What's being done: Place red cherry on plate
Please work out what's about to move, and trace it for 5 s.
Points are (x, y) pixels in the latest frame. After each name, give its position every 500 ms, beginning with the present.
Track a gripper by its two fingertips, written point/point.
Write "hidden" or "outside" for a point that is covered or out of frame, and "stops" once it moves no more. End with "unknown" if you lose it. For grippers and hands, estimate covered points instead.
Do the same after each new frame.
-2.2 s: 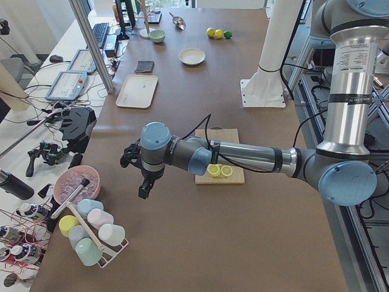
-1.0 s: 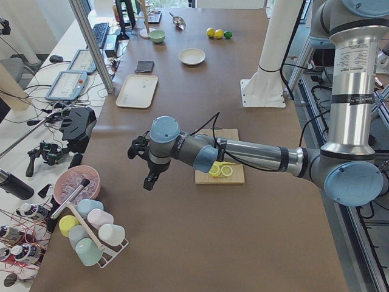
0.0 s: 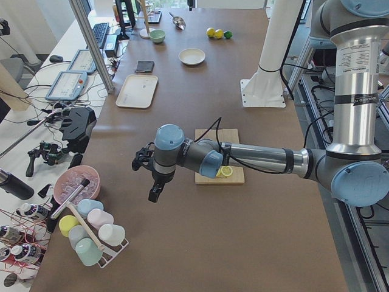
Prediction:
cream round plate: (192, 57) (192, 57) (192, 57) (192, 57) (192, 57) (190, 58) (189, 63) (194, 77) (196, 87) (196, 91) (196, 91)
robot's left gripper: (154, 200)/(164, 182) (158, 198)/(167, 180) (161, 192)/(170, 174) (159, 191)/(168, 172) (159, 190)/(168, 171) (159, 190)/(168, 171) (163, 178)/(168, 159) (183, 153)/(183, 136) (204, 152)/(203, 138) (214, 150)/(213, 139) (216, 150)/(216, 141)
robot's right gripper: (190, 11)/(189, 6) (191, 15)/(189, 11) (191, 34)/(190, 29) (193, 47)/(192, 43) (191, 52)/(191, 49) (192, 53)/(192, 51) (189, 54)/(189, 54) (193, 69)/(193, 69) (199, 80)/(199, 80) (198, 82)/(198, 82) (194, 81)/(196, 78)

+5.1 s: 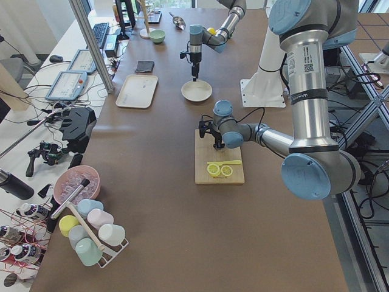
dark red cherry pair: (219, 147) (217, 140) (209, 109) (202, 87) (202, 88) (202, 90) stops
robot's left gripper: (216, 149)/(216, 141) (215, 143)/(215, 141) (207, 113)/(207, 111) (199, 88)/(199, 86) (199, 90)/(199, 88) (198, 91)/(198, 88) (189, 99)/(189, 87) (169, 120)/(174, 109) (152, 165)/(162, 150) (158, 196)/(167, 178) (162, 196)/(171, 177)
robot's right gripper: (193, 80)/(196, 77) (189, 76)/(192, 73) (182, 57)/(186, 55) (181, 45)/(183, 43) (185, 39)/(187, 37) (188, 36)/(189, 34) (187, 34)/(189, 32) (186, 25)/(186, 22) (185, 13)/(185, 9) (186, 10)/(185, 6) (185, 10)/(185, 5)

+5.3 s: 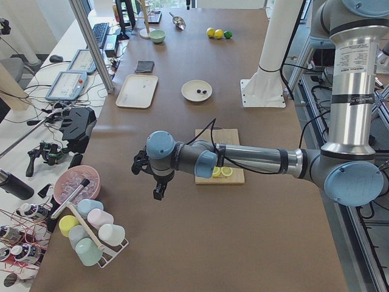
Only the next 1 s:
robot's left gripper: (161, 196)/(169, 176) (163, 198)/(169, 178) (163, 205)/(169, 184)

